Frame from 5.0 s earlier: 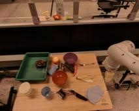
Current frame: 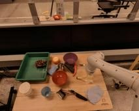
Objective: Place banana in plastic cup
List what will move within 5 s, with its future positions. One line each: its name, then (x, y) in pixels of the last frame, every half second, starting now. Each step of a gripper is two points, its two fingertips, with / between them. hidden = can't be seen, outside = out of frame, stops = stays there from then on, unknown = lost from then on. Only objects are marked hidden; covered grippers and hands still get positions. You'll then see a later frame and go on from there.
pale yellow banana: (86, 79) (86, 78) (86, 76) (86, 75) (86, 73) (86, 72) (86, 70) (86, 69) (86, 67) (86, 66) (86, 65)
robot's right gripper: (88, 80)/(85, 68) (88, 80)/(85, 68) (87, 79)/(85, 68) (87, 78)/(85, 68) (87, 75)/(86, 70) (87, 73)/(86, 72) (88, 70)/(87, 70) (88, 68)/(88, 68) (88, 67)/(88, 66) (88, 66)/(88, 65) (87, 65)/(87, 64)

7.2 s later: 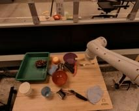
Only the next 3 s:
pale yellow banana: (85, 59) (82, 60) (78, 62) (75, 63) (72, 65) (69, 66) (67, 67)
robot's right gripper: (86, 59)/(85, 58) (84, 60)/(84, 59) (80, 62)/(80, 61) (75, 63)/(74, 62) (72, 66)/(71, 64) (71, 65)/(69, 64) (68, 66)/(67, 65)

